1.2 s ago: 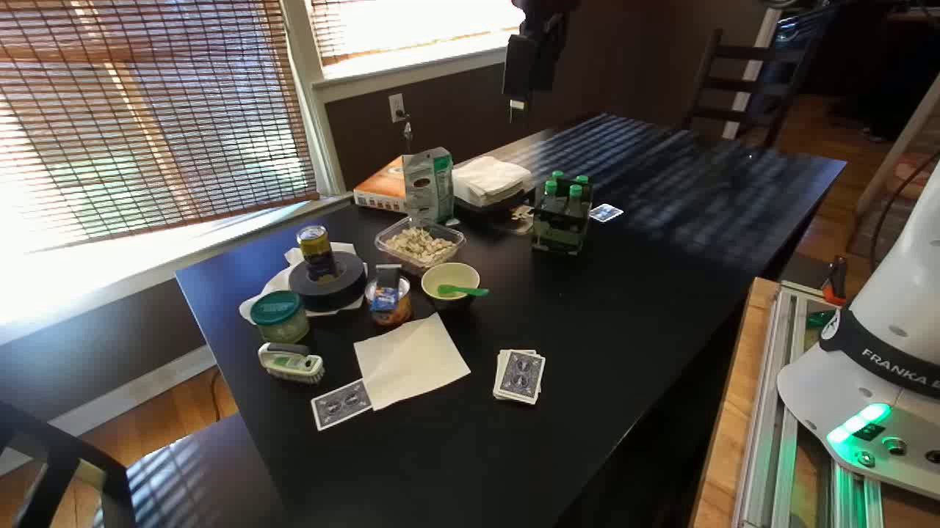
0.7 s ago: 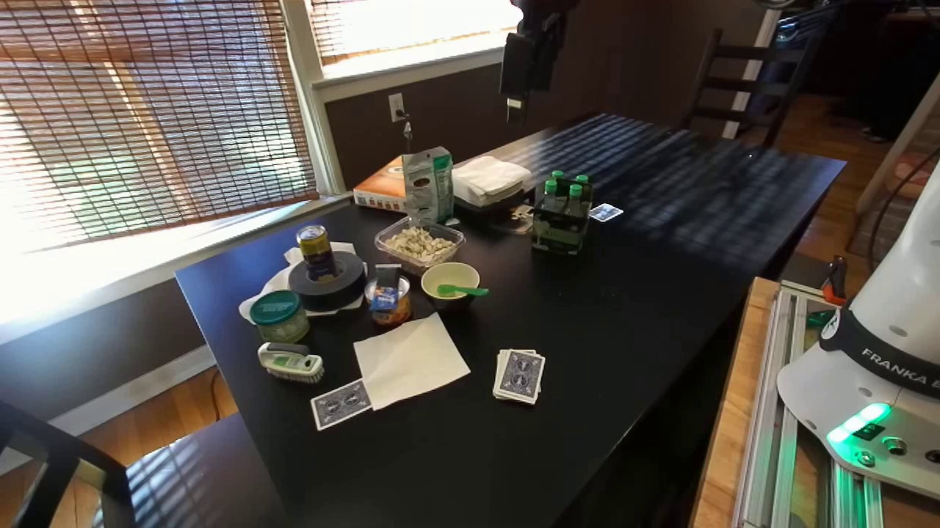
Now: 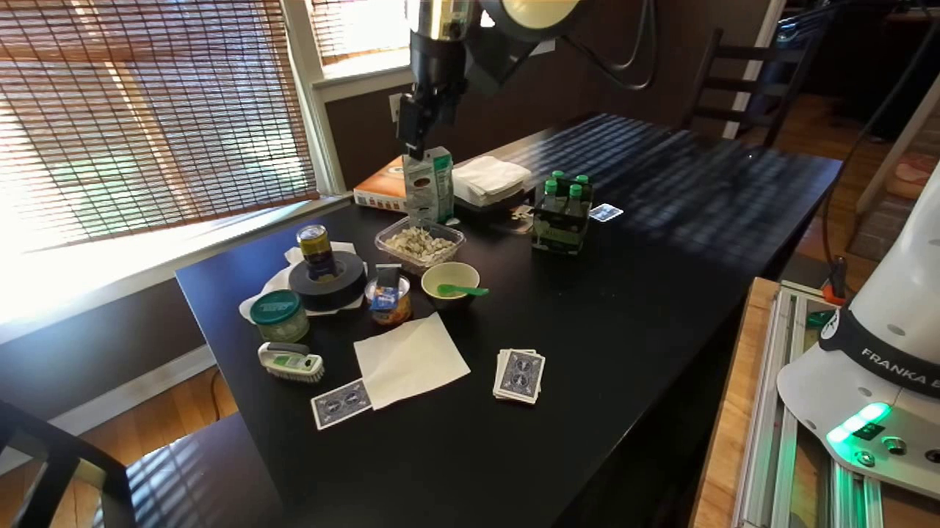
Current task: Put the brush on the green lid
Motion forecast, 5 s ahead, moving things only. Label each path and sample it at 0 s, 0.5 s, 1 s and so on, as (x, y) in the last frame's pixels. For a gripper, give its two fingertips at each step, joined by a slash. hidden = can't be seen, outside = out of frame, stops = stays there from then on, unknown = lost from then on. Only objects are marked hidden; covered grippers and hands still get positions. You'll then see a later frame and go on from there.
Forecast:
white and green scrub brush: (291, 362) (291, 362) (291, 362) (291, 362) (291, 362) (293, 360) (290, 355) (257, 327) (226, 290) (244, 288) (261, 286)
gripper: (445, 124)/(416, 156) (391, 198)/(361, 228) (379, 208)/(349, 238) (328, 283)/(300, 318) (316, 308)/(289, 342) (310, 327)/(289, 351) (313, 340)/(306, 349) (260, 328)/(252, 336) (259, 267)/(251, 275) (286, 260)/(280, 268) (288, 272)/(281, 280)

